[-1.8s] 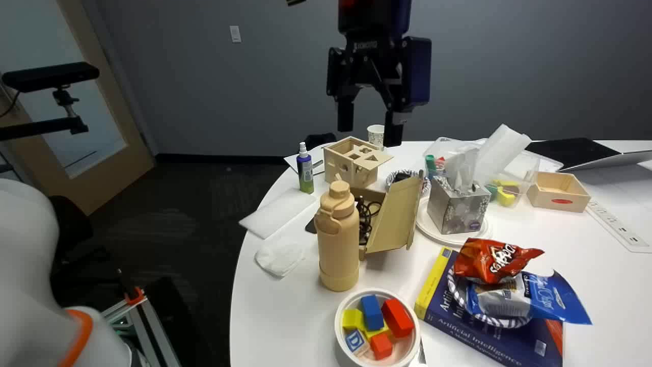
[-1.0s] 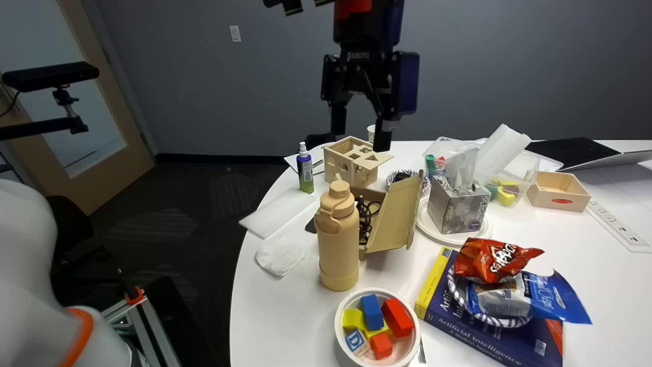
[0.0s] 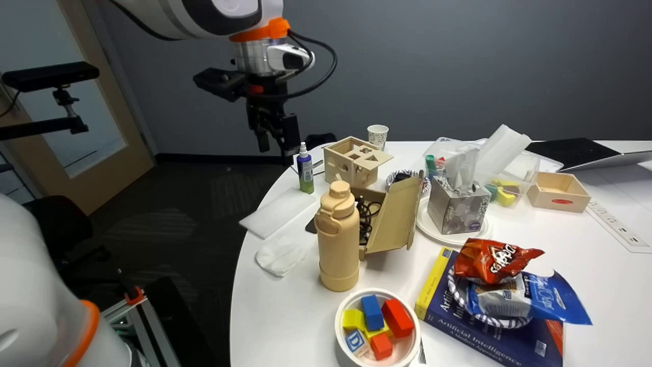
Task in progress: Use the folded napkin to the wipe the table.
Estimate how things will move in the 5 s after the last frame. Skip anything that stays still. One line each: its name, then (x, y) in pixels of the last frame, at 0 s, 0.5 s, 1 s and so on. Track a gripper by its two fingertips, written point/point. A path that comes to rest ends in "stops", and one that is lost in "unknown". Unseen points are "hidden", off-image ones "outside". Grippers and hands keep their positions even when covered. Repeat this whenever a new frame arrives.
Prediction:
folded white napkin: (281, 257) (281, 257) (281, 257) (281, 257) (281, 257) (281, 257) (280, 256) (280, 254) (284, 262) (285, 275) (282, 279)
gripper: (289, 166)/(267, 153) (297, 194)/(277, 180) (288, 222)/(269, 206) (284, 242)/(266, 225) (284, 250)/(267, 232) (282, 255)/(269, 240) (278, 253)/(275, 248) (278, 251)/(277, 250) (282, 256)/(282, 255) (284, 271)/(283, 271) (280, 275)/(280, 275)

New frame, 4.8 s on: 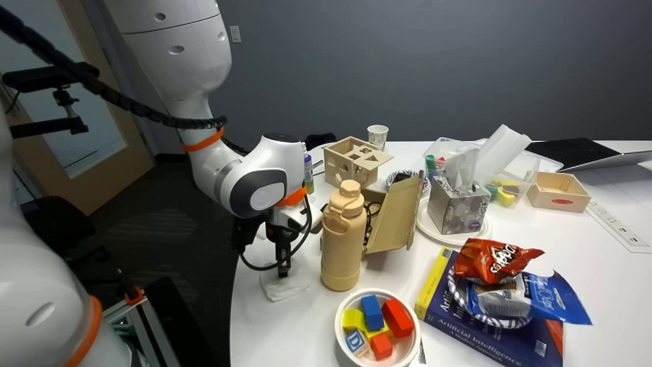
folded white napkin: (284, 282) (278, 274) (271, 265) (282, 248) (303, 243) (290, 254) (276, 264) (269, 254) (287, 250) (294, 253) (284, 258)
gripper: (282, 274)/(282, 274) (271, 275)/(271, 274) (268, 261)/(267, 260) (279, 239)/(278, 239) (301, 238)/(301, 237) (292, 252)/(292, 252) (274, 259)/(274, 259) (266, 250)/(265, 250) (289, 244)/(289, 243) (295, 248)/(294, 248) (280, 255)/(280, 255)

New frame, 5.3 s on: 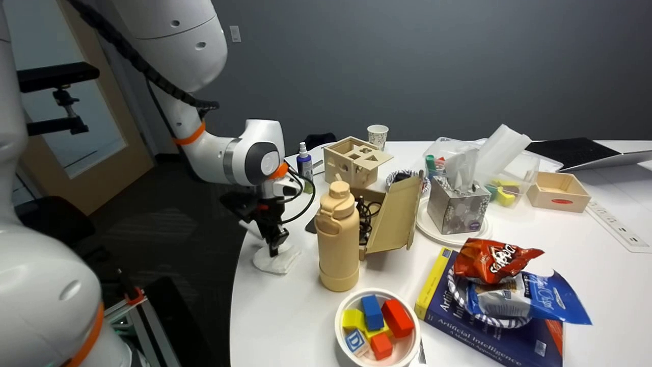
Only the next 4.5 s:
folded white napkin: (276, 259) (276, 251) (291, 247) (289, 253) (272, 253) (263, 259) (257, 277) (270, 296) stops
gripper: (274, 254)/(273, 254) (270, 248)/(270, 247) (290, 244)/(289, 243) (289, 249)/(289, 249) (270, 250)/(269, 249) (261, 252)/(261, 252) (255, 267)/(254, 267) (265, 277)/(266, 274) (269, 281)/(272, 270) (278, 255)/(272, 239)

